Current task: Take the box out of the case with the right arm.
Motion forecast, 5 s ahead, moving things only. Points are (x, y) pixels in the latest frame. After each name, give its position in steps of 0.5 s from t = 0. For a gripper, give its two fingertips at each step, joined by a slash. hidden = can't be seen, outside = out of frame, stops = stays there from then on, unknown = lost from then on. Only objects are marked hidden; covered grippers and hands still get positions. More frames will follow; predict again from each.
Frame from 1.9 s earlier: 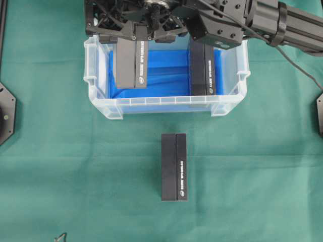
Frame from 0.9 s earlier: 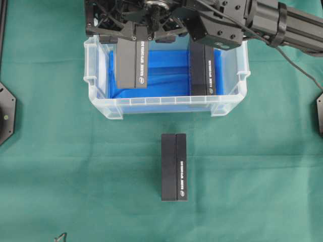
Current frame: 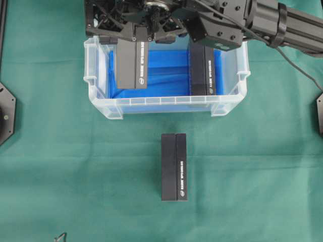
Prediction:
black camera box: (132, 45) (132, 93) (134, 144) (138, 179) (136, 177) (134, 177) (133, 177) (129, 169) (126, 163) stops
robot's right gripper: (113, 34)/(146, 38) (109, 77)/(143, 77) (113, 142)/(149, 140) (117, 164)/(153, 161) (117, 169)/(151, 167) (116, 180)/(145, 177) (116, 171)/(143, 171) (110, 169)/(147, 168) (110, 167)/(146, 165) (111, 145)/(152, 143) (130, 146)/(172, 142)

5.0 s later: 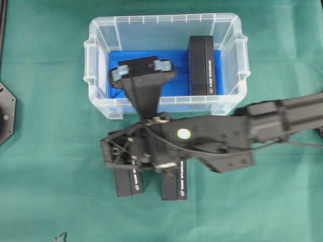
robot's right gripper: (130, 146)/(172, 142) (181, 146)/(222, 142) (263, 143)/(303, 142) (289, 132)/outside (282, 80)/(321, 77) (288, 40)/outside (269, 44)/(306, 42) (198, 43)/(234, 39) (187, 47)/(223, 42) stops

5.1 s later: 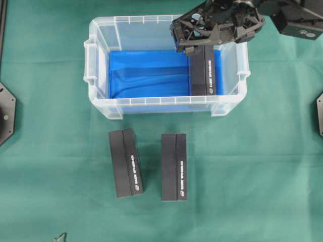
black camera box: (202, 68) (202, 68) (202, 68) (202, 68) (202, 68) (202, 68) (202, 68) (201, 68) (201, 68) (199, 67) (201, 60)
robot's right gripper: (187, 46)/(224, 41) (187, 46)/(224, 41) (187, 46)/(224, 41) (188, 47)/(225, 43) (188, 52)/(223, 49) (186, 59)/(220, 57) (185, 64)/(217, 62) (183, 66)/(215, 64) (187, 66)/(212, 66) (184, 66)/(209, 66) (188, 51)/(216, 51)

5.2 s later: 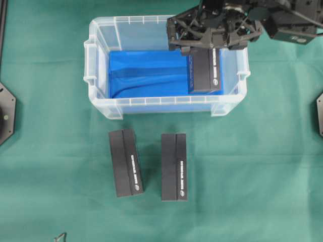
black camera box: (203, 55) (207, 51) (210, 46) (211, 44) (211, 45) (214, 54) (225, 88) (232, 134) (239, 171) (236, 171) (226, 176)
robot's right gripper: (190, 45)/(219, 46) (197, 36)/(229, 36) (198, 35)/(230, 34) (198, 33)/(230, 33) (198, 33)/(230, 33) (198, 41)/(231, 39) (209, 82)/(242, 78) (215, 127)/(250, 123) (225, 161)/(260, 158) (223, 161)/(257, 160) (210, 171)/(238, 171)

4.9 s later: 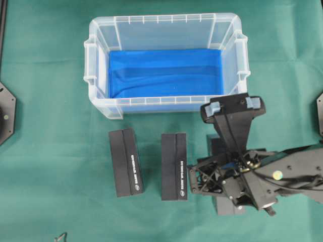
robot's right gripper: (213, 168)/(242, 167) (213, 172)/(239, 172) (212, 172)/(238, 172) (211, 169)/(246, 169) (218, 151)/(259, 152) (223, 144)/(265, 144) (270, 135)/(311, 136) (291, 127)/outside (279, 77)/(318, 75) (281, 51)/(321, 49) (281, 52)/(321, 50)

